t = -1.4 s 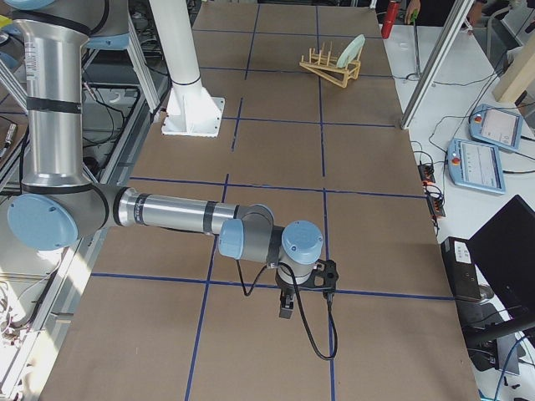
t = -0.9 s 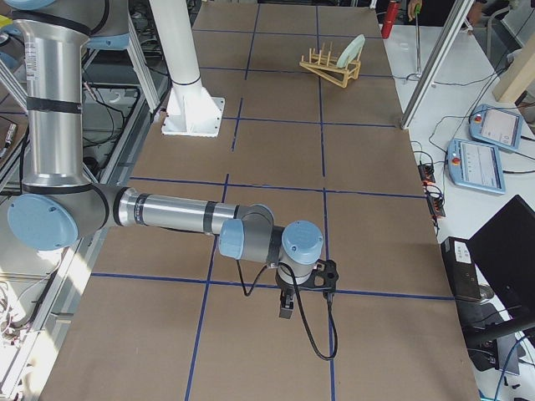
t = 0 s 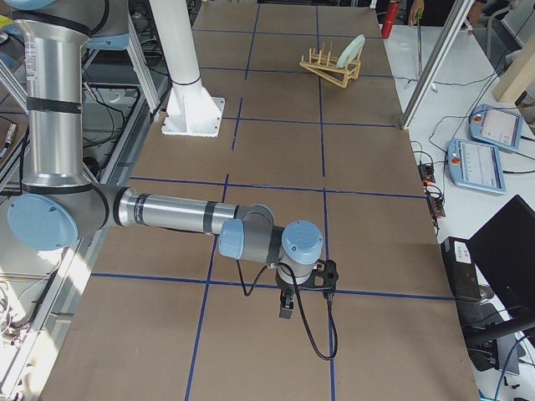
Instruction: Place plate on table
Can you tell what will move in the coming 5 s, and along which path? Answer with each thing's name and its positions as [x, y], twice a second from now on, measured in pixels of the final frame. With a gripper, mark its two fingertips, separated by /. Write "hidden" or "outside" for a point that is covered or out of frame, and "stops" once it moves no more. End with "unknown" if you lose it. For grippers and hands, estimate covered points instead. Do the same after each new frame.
robot's left gripper: outside [343, 2]/[346, 2] [344, 19]/[353, 12] [342, 36]/[352, 27] [345, 46]/[354, 38] [349, 47]/[354, 42] [350, 47]/[354, 44] [351, 48]/[355, 45] [353, 47]/[355, 46] [355, 43]/[356, 42] [357, 36]/[358, 35]

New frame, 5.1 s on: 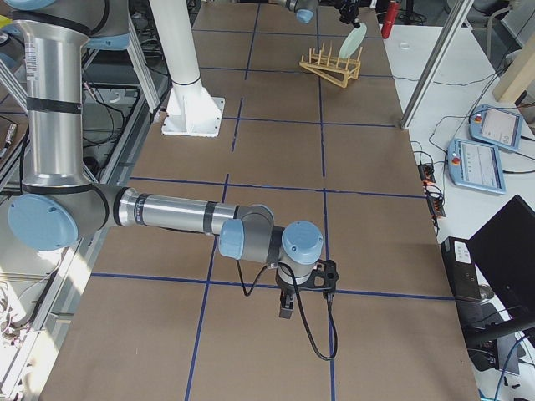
pale green plate: [353, 41] [348, 30] [343, 19] [337, 11] [318, 27] [299, 54] [288, 70] [281, 81] [278, 85] [275, 90] [274, 92]
robot's left gripper: [358, 33]/[358, 33] [360, 15]/[361, 15] [356, 5]/[356, 4] [343, 0]/[343, 0] [322, 23]/[322, 23] [300, 60]/[300, 60] [279, 86]/[279, 86] [272, 93]/[272, 94] [272, 92]/[270, 98] [274, 82]/[269, 96] [295, 56]/[291, 68]

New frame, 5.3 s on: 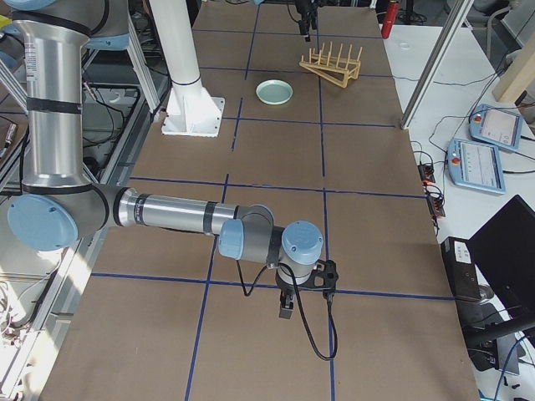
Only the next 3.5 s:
robot's left gripper: [314, 34]/[308, 45] outside/[324, 7] outside outside stops

